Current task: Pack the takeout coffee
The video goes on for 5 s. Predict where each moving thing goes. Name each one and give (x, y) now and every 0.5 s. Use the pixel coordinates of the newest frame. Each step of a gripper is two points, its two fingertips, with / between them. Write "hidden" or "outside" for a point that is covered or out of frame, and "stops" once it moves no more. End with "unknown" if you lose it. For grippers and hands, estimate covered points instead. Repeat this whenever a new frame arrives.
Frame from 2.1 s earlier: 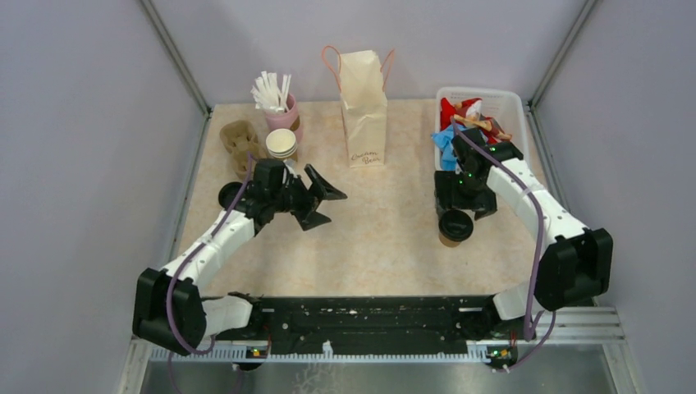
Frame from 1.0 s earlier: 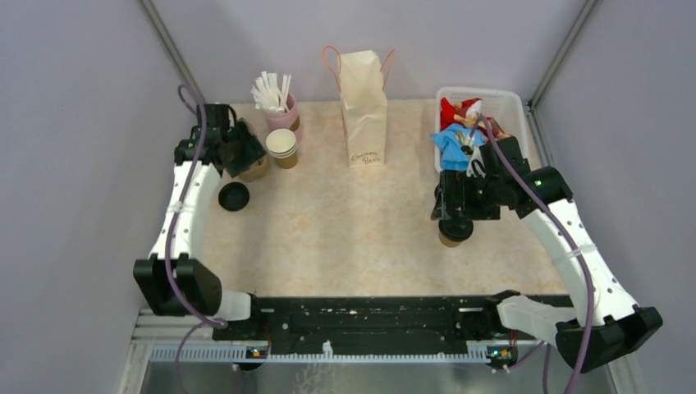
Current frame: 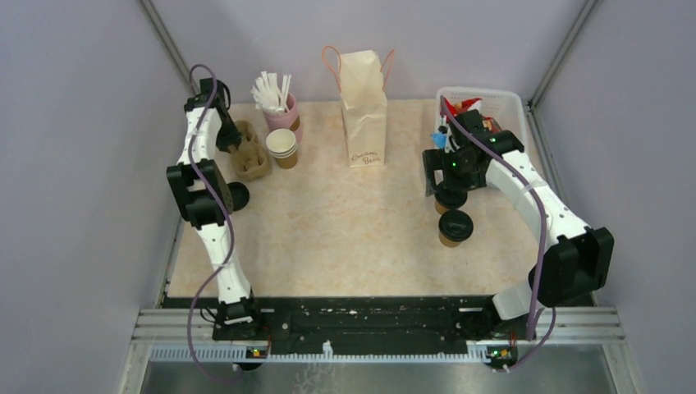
robot's left gripper: (230, 152)/(236, 149) (230, 153)/(235, 151) (233, 152)/(233, 151) (232, 153)/(236, 151) (234, 152)/(234, 152) (234, 151)/(234, 151) (232, 156)/(232, 156) (225, 154)/(235, 147) (258, 161)/(274, 158) (262, 163)/(272, 163) (264, 160)/(270, 160)

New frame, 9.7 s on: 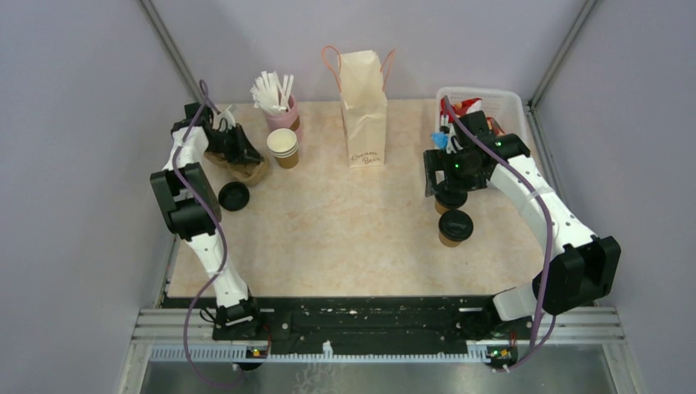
robot's left gripper: (263, 160)/(263, 159) (264, 161)/(264, 161) (267, 155)/(267, 155) (259, 155)/(259, 155) (256, 150)/(256, 150) (248, 152)/(248, 152) (254, 151)/(254, 151) (246, 149)/(246, 149) (259, 150)/(259, 150) (254, 151)/(254, 151) (245, 143)/(245, 143)

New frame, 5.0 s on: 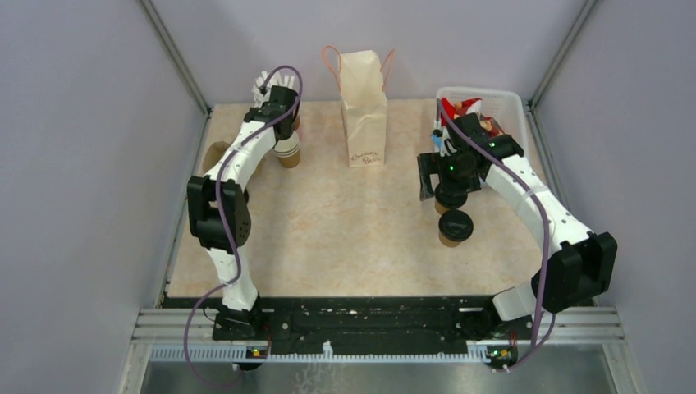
robot's left gripper: (245, 144)/(245, 144) (246, 135)/(246, 135) (247, 133)/(247, 133) (243, 133)/(243, 133) (250, 145)/(250, 145) (261, 152)/(262, 153) (240, 154)/(252, 151) (224, 179)/(231, 171) (227, 175)/(231, 171) stops

